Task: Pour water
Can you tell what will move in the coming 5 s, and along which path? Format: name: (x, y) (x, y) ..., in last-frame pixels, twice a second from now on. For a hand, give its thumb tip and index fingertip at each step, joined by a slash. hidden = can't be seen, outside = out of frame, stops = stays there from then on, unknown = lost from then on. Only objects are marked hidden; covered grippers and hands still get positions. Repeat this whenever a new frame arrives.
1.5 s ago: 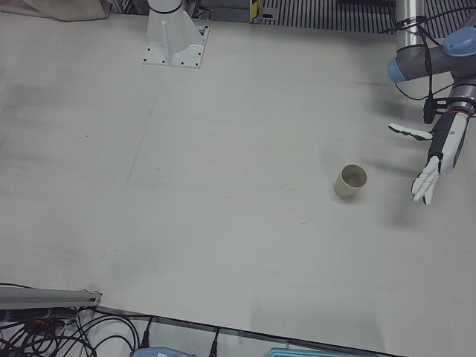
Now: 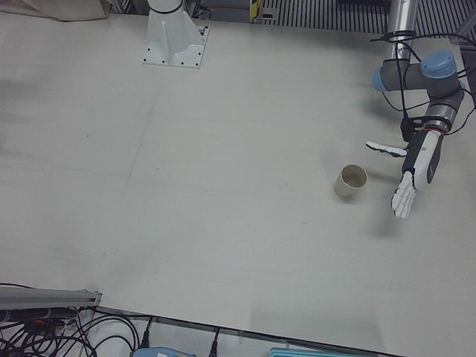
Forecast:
beige cup: (350, 181) (350, 181) (350, 181) (350, 181) (350, 180) (349, 180) (347, 180) (338, 177) (329, 175) stops
right robot hand: (367, 144)/(393, 208) (361, 147)/(387, 209) (352, 150)/(374, 210) (340, 151)/(354, 210) (337, 155)/(346, 202) (336, 159)/(340, 193) (333, 163)/(334, 186) (324, 163)/(325, 184) (315, 164)/(317, 183) stops

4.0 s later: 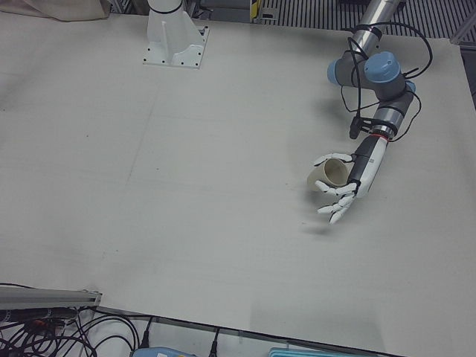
beige cup: (328, 175) (330, 175) (332, 175) (318, 171) (266, 155) (215, 140) (175, 128) (151, 121) (127, 114) (158, 120) (213, 129)
right robot hand: (315, 164)/(316, 183) (316, 164)/(318, 184) (318, 164)/(321, 184) (305, 159)/(306, 179) (258, 143)/(252, 162) (212, 127)/(199, 145) (174, 115)/(157, 131) (152, 109)/(133, 124) (130, 103)/(109, 117) (159, 107)/(140, 123) (209, 115)/(195, 133)

